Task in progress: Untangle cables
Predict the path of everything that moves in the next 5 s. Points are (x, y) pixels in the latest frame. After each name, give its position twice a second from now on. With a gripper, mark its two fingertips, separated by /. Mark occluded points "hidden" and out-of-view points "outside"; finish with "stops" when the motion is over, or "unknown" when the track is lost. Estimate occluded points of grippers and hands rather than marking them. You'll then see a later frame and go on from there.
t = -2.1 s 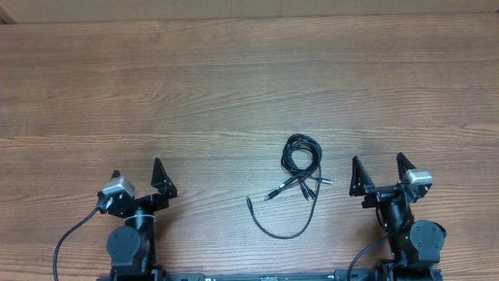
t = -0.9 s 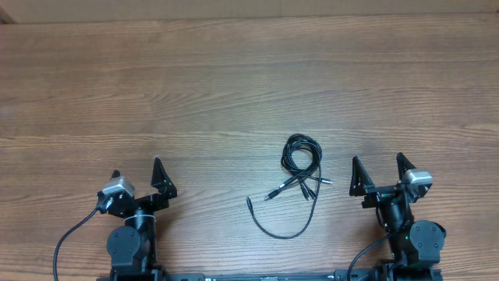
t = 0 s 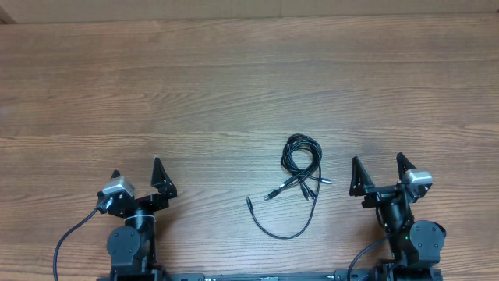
tangled black cable bundle: (299, 171) (299, 171) (299, 171) (299, 171) (299, 171) (299, 171) (299, 171) (299, 171) (298, 172) (297, 174) (305, 160)
robot's left gripper: (120, 171)/(157, 159) (121, 171)/(159, 160) (115, 155)/(161, 151) (181, 117)/(219, 132) (253, 126)/(282, 148) (261, 126)/(288, 149) (264, 125)/(290, 147) (273, 139)/(297, 156) (278, 143)/(299, 159) (288, 147)/(288, 148) (293, 135)/(294, 135)

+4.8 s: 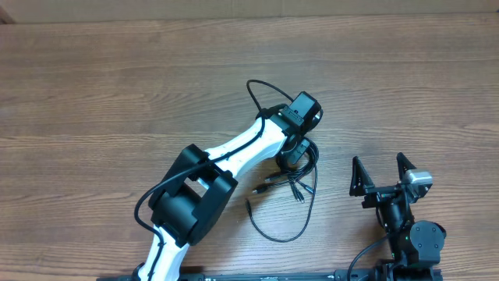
tangled black cable bundle: (296, 176) (315, 141) (326, 137) (331, 139) (328, 148) (323, 166) (327, 187) (329, 187) (335, 182) (340, 177) (346, 173)
robot's left gripper: (288, 147)/(288, 147) (300, 111)/(300, 111) (298, 109)/(298, 109) (316, 116)/(316, 117) (315, 122)/(315, 122) (319, 139)/(319, 139) (332, 154)/(332, 154) (333, 153)/(333, 153) (339, 155)/(339, 156) (344, 169)/(344, 169) (343, 162)/(343, 162)
robot's right gripper: (358, 158)/(397, 154) (358, 158)/(397, 154) (368, 154)/(409, 156) (369, 153)/(401, 158) (363, 164)/(390, 166) (364, 172)/(393, 168) (363, 169)/(392, 166) (357, 173)/(385, 165) (361, 172)/(391, 171) (376, 169)/(408, 178) (387, 171)/(417, 188)

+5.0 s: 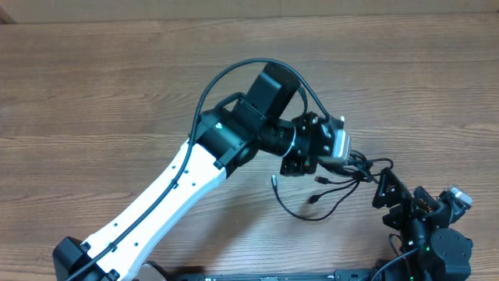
tangled black cable bundle: (346, 173) (309, 137) (327, 131) (358, 178) (364, 181) (370, 184) (370, 183) (369, 178) (374, 179) (368, 178) (366, 177)
robot's left gripper: (343, 162)/(343, 162) (309, 121)/(309, 121) (327, 120)/(327, 120) (358, 161)/(358, 161) (374, 184)/(374, 184) (348, 120)/(367, 169) (341, 125)/(364, 167) (363, 144)/(366, 150) (385, 151)/(385, 151) (355, 118)/(355, 118) (316, 91)/(336, 119)
robot's right gripper: (387, 171)/(417, 188) (401, 170)/(425, 194) (352, 178)/(385, 167) (350, 179)/(385, 165) (360, 175)/(369, 171) (365, 173)/(366, 173) (364, 173)/(365, 172) (361, 174)/(362, 174) (369, 172)/(370, 172) (371, 171)/(371, 171) (364, 173)/(365, 173)

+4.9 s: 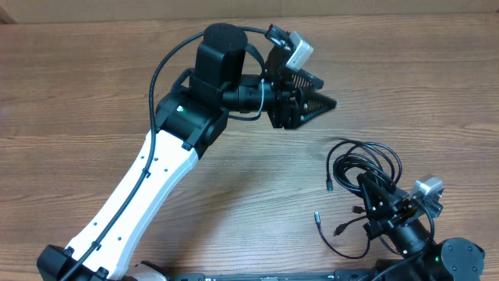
tangled black cable bundle: (364, 178) (371, 173) (377, 169) stops
robot's left gripper: (322, 87)/(335, 105) (330, 130)/(330, 161) (366, 143)/(363, 176) (366, 140)/(367, 166) (373, 144)/(373, 150) (375, 144)/(375, 145) (383, 141)/(383, 141) (373, 125)/(373, 128) (361, 138)/(363, 149) (369, 135)/(374, 150) (377, 142)/(377, 142)
robot's right gripper: (363, 174)/(363, 174) (374, 169)/(374, 169) stops

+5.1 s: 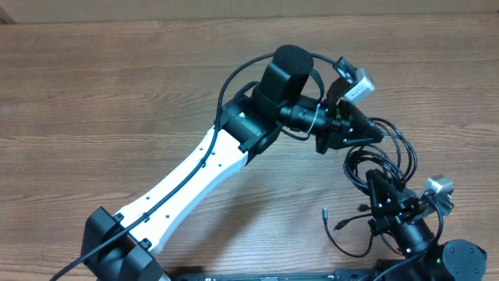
tangled black cable bundle: (377, 166) (374, 175) (363, 176) (377, 168) (381, 168) (376, 166) (346, 155) (328, 165) (327, 170) (345, 175) (349, 181)
robot's left gripper: (381, 137)/(381, 137) (369, 138)/(369, 138) (344, 111)/(344, 111) (341, 126)/(339, 132) (372, 150)/(375, 182) (374, 164)/(375, 164) (344, 144)/(345, 144) (330, 147)/(330, 147) (322, 161)/(322, 161) (332, 165)/(332, 165) (339, 166)/(339, 166)
robot's right gripper: (371, 171)/(372, 171) (376, 172)/(376, 171) (362, 176)/(362, 175) (373, 168)/(374, 167) (376, 166)/(376, 166) (373, 167)/(381, 166) (378, 164)/(396, 169) (377, 166)/(399, 171) (366, 172)/(391, 170) (353, 180)/(380, 171) (352, 181)/(376, 171)

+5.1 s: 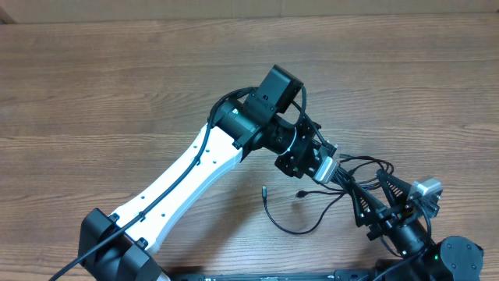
tangled black cable bundle: (349, 183) (347, 185) (346, 183) (347, 190) (351, 205) (352, 201) (329, 187) (316, 180) (302, 168) (312, 159) (319, 153)
robot's left gripper: (337, 168)/(337, 169) (338, 171)/(338, 172) (351, 160)/(351, 161) (358, 169)/(358, 169) (355, 193)/(355, 194) (350, 204)/(350, 204) (324, 180)/(324, 181) (319, 172)/(319, 172) (295, 162)/(295, 162) (306, 148)/(306, 148) (319, 156)/(319, 157)
robot's right gripper: (352, 181)/(377, 171) (354, 179)/(378, 169) (356, 177)/(380, 169) (356, 178)/(380, 169) (378, 172)/(402, 178) (388, 174)/(413, 187) (405, 175)/(428, 195) (414, 179)/(438, 203) (417, 176)/(444, 204) (357, 178)/(395, 173) (340, 191)/(376, 172)

